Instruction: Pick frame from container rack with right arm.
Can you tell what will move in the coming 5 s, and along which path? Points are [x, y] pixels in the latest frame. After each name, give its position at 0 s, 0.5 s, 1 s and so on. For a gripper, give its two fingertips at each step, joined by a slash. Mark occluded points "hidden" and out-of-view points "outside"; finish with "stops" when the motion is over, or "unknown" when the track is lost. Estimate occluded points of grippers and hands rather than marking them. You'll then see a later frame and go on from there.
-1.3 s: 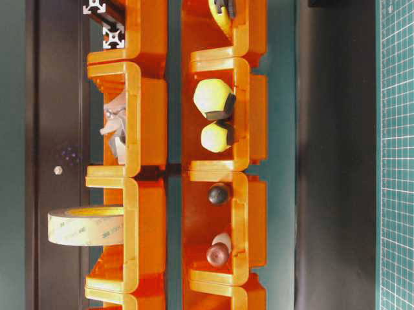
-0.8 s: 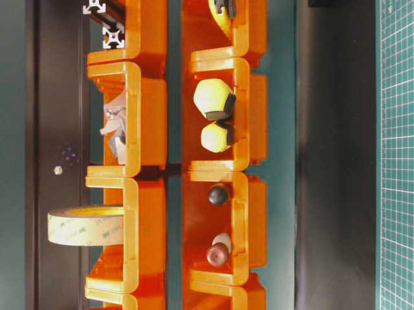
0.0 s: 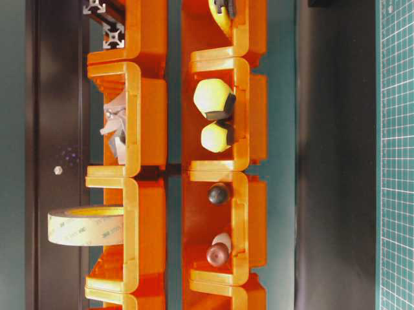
black aluminum extrusion frame: [111, 14] [111, 14] [111, 14] [111, 14] [111, 14] [88, 11] [86, 13] [164, 32] [242, 51] [306, 94] [360, 152]

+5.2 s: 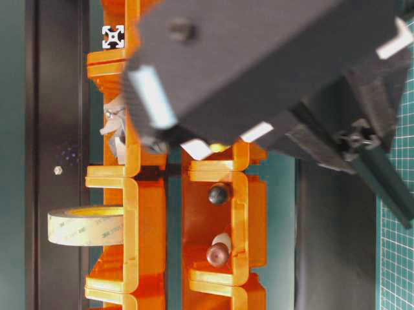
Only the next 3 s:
black aluminum extrusion frame: [383, 176] [404, 176] [411, 194] [411, 203] stops
black robot gripper: [353, 172]/[389, 150] [385, 170]/[413, 146] [408, 156]/[413, 134] [413, 135]/[413, 113] [359, 111]/[365, 97] [240, 68]/[261, 40] [182, 39]/[195, 26]

